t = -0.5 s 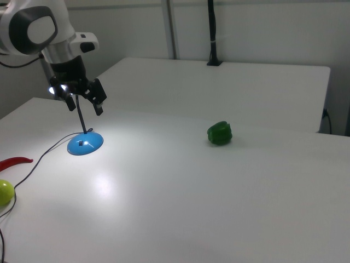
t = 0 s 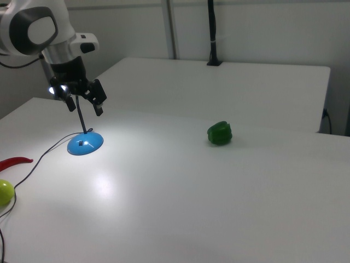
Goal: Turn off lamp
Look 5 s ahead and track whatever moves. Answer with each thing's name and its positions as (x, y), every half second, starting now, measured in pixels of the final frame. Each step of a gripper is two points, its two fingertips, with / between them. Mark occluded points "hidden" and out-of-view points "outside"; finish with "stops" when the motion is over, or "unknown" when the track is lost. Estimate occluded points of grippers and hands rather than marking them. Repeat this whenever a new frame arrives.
robot gripper: (72, 111)/(99, 115) (77, 114)/(95, 117) (82, 118)/(91, 119) (85, 122)/(88, 121) (86, 126)/(88, 125) (86, 129)/(88, 129) (85, 132)/(87, 131) (83, 134)/(85, 133) (80, 139)/(83, 138) (79, 142)/(82, 141) (79, 144)/(82, 144)

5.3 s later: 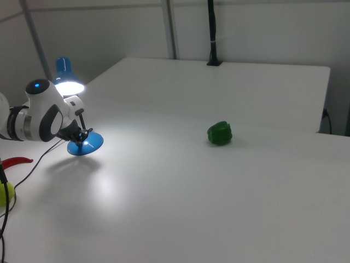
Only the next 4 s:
robot gripper: (79, 146)/(81, 145) (78, 146)/(81, 146) (78, 147)/(81, 147) (78, 148)/(81, 147) (65, 142)/(77, 143) (52, 136)/(74, 138) (47, 129)/(75, 132) (61, 119)/(89, 124) (74, 110)/(102, 117)

